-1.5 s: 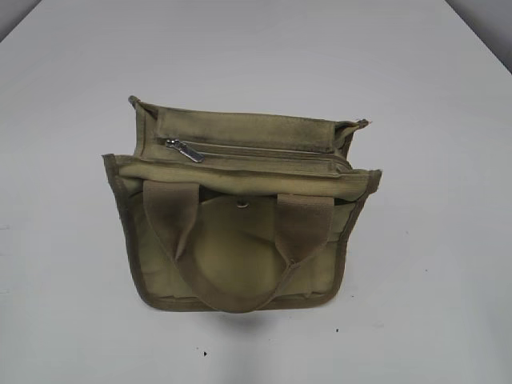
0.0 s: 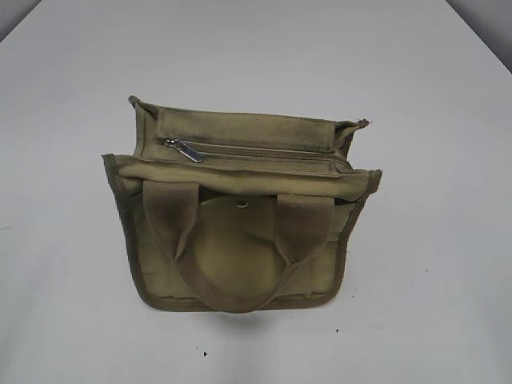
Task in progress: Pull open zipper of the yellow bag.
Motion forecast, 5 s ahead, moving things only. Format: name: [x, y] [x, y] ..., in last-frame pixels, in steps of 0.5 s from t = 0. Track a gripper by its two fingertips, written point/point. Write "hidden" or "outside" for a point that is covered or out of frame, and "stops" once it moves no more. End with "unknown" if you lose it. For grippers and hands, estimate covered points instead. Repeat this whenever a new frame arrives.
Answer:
yellow-khaki canvas bag: [242, 208] [242, 208] [242, 208] [242, 207] [246, 208] [248, 208] [247, 207] [249, 206] [253, 205] [248, 207] [244, 207]
robot's left gripper: outside outside [125, 107]/[143, 90] [166, 136]/[186, 122] [194, 122]/[194, 122] [194, 119]/[195, 119] [196, 119]/[196, 119] [198, 121]/[198, 120] [198, 119]/[199, 119] [196, 120]/[197, 119] [101, 73]/[133, 66]
robot's right gripper: outside outside [402, 161]/[437, 123] [255, 121]/[282, 84] [202, 127]/[222, 96] [186, 149]/[199, 120] [198, 152]/[203, 142] [219, 155]/[220, 154] [335, 146]/[335, 146] [390, 149]/[392, 147] [424, 171]/[469, 145]

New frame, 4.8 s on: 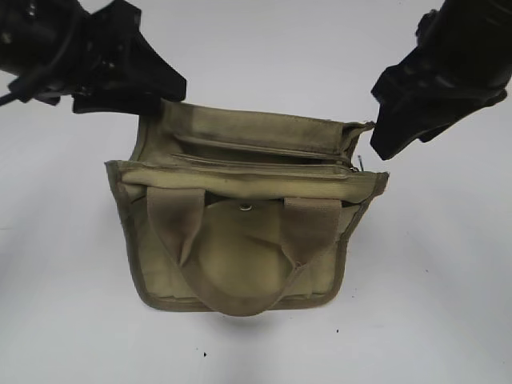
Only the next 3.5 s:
robot's left gripper: [170, 111]/[192, 99] outside outside stops
robot's right gripper: [379, 158]/[409, 141] outside outside stops

